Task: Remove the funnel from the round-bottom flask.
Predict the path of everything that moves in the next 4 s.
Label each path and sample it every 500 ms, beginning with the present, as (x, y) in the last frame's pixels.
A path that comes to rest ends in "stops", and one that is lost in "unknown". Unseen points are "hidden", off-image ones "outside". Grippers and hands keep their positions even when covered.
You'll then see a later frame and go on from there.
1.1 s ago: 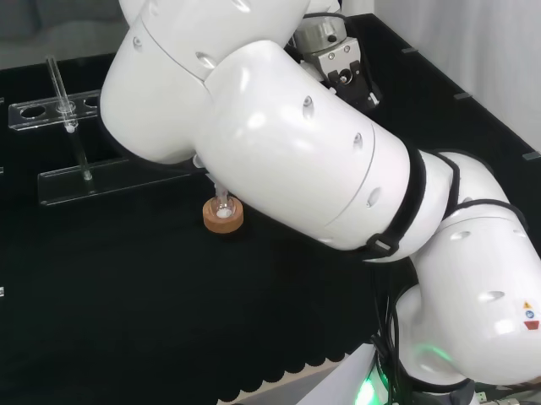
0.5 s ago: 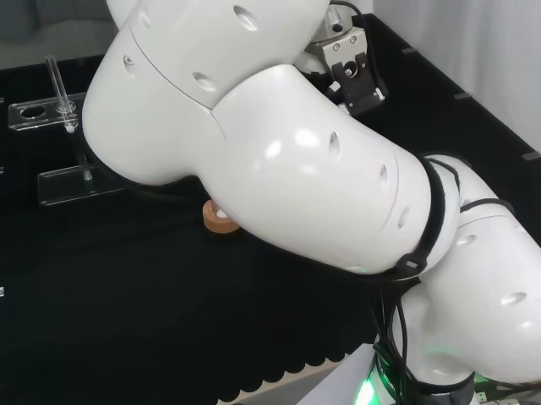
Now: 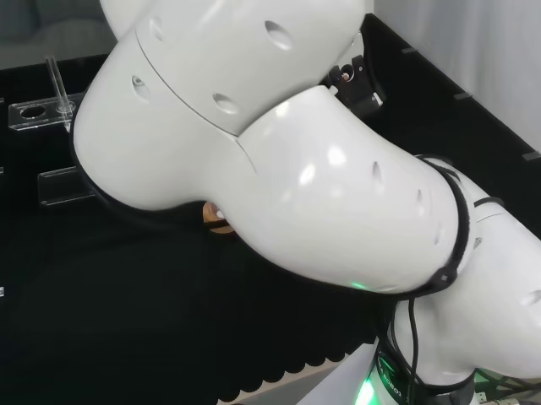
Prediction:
robot's hand: (284, 104) (255, 122) (217, 136) (205, 146) (205, 152) (206, 155) (206, 161) (212, 164) (211, 145)

